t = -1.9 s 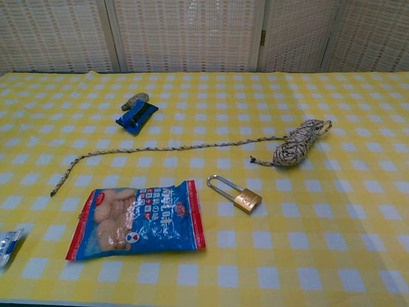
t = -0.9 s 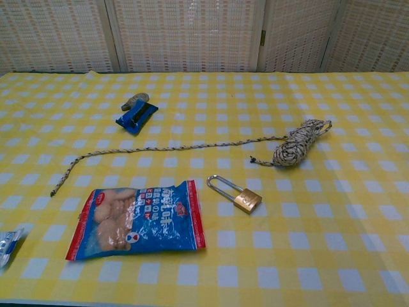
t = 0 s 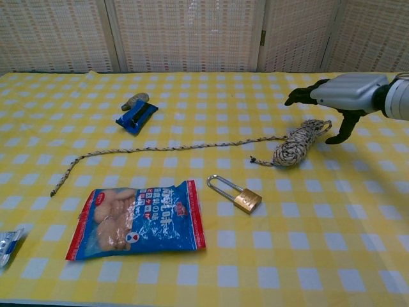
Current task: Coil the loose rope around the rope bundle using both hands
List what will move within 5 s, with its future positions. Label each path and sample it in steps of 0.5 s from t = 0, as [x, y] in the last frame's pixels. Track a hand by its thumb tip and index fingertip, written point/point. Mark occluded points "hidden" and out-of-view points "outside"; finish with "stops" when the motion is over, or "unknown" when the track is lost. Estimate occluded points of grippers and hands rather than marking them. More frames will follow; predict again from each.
speckled rope bundle: [285, 143] [285, 143] [281, 143] [284, 134] [281, 128] [280, 129] [281, 128] [283, 129] stops
left robot hand: outside outside outside outside [42, 148]/[57, 117] [56, 160]/[74, 123] [61, 172]/[77, 131] [69, 173]/[82, 134] [69, 172]/[79, 141] [69, 168]/[76, 150] [68, 165]/[73, 156]
right robot hand: [327, 142]/[286, 104] [305, 152]/[276, 126] [302, 146]/[286, 133] [304, 139]/[291, 125] [299, 133]/[287, 118] [298, 134]/[286, 118] [299, 133]/[287, 117] [302, 134]/[290, 118] [303, 135]/[290, 119] stops

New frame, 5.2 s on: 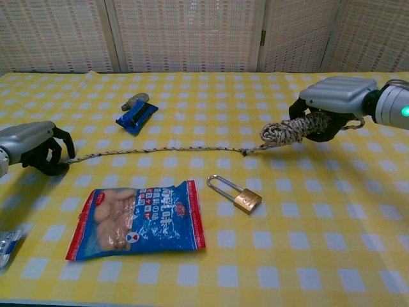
speckled rope bundle: [286, 130] [288, 131] [288, 128] [281, 111] [267, 103] [241, 110] [197, 122] [178, 101] [191, 52] [229, 7] [239, 5]
left robot hand: [68, 165]/[73, 157] [70, 164]/[72, 159] [72, 157]/[72, 153] [68, 126]/[68, 121] [75, 80]/[73, 76] [103, 45]/[103, 40] [146, 1]/[149, 0] [162, 3]/[166, 2] [132, 23]/[133, 16] [75, 85]/[74, 78] [49, 108]/[48, 102]
right robot hand: [306, 136]/[293, 120] [307, 137]/[295, 122] [306, 134]/[295, 118] [301, 117]/[291, 100] [288, 109]/[278, 89] [261, 118]/[250, 95] [213, 136]/[207, 112] [185, 118]/[189, 95] [190, 68]/[202, 45] [220, 7]/[227, 0] [227, 3]/[236, 0]

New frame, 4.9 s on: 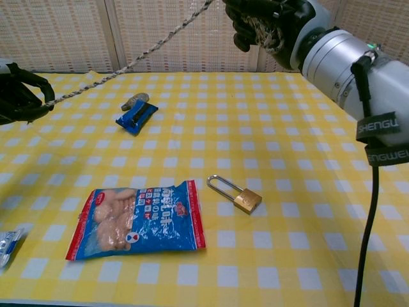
speckled rope bundle: [238, 5] [246, 6] [211, 35] [168, 81] [155, 109] [161, 94] [173, 51] [196, 16] [214, 7] [220, 9] [236, 12]
left robot hand: [51, 107]/[50, 101] [42, 111]/[40, 105] [60, 79]/[60, 74] [96, 45]/[100, 39] [138, 27]/[141, 22] [139, 45]/[144, 39] [129, 73]/[133, 68] [104, 92]/[105, 85] [87, 98]/[87, 91] [84, 101]/[93, 99] [49, 112]/[65, 70]
right robot hand: [226, 1]/[235, 0] [228, 9]/[240, 0] [215, 56]/[232, 20] [184, 107]/[190, 69] [164, 134]/[174, 103] [158, 113]/[178, 93] [163, 70]/[187, 56] [180, 26]/[205, 14] [191, 9]/[211, 1] [198, 18]/[219, 0] [216, 22]/[234, 0]

